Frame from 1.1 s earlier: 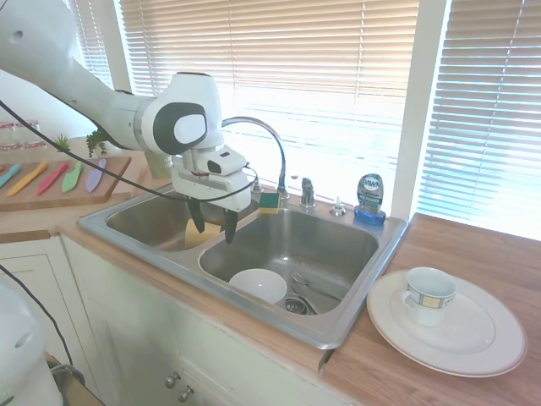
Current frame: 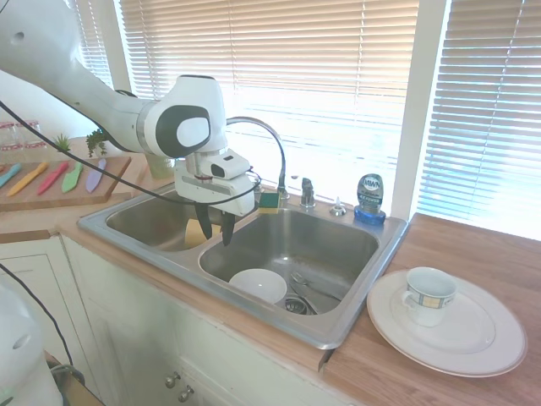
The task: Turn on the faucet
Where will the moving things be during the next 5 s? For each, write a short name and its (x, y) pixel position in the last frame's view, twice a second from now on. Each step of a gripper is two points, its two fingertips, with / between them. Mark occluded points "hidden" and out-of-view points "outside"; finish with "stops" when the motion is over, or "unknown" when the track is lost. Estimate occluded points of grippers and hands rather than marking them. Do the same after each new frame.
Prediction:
chrome faucet lever handle: (307, 185) (307, 185) (307, 185) (307, 185) (307, 185) (307, 182) (307, 178) (308, 175) stops
gripper: (230, 245)/(211, 237) (226, 243)/(218, 240) (233, 235)/(233, 235) (269, 210)/(269, 210) (288, 197)/(288, 197) (298, 186)/(298, 186) (304, 175)/(304, 175) (299, 161)/(299, 161) (298, 171)/(298, 171) (281, 201)/(281, 201) (273, 200)/(273, 200)

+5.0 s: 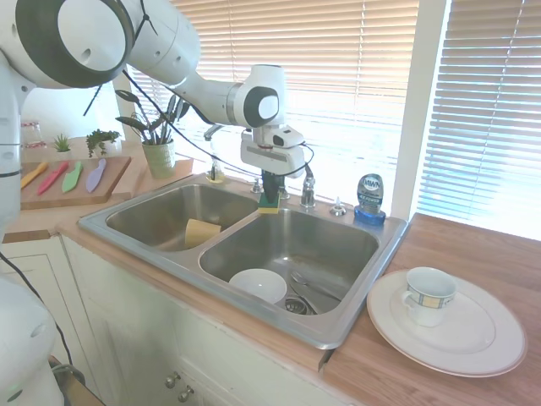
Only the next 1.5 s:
gripper: (273, 200)/(273, 200) (257, 213)/(257, 213) (231, 229)/(231, 229) (221, 241)/(219, 240)

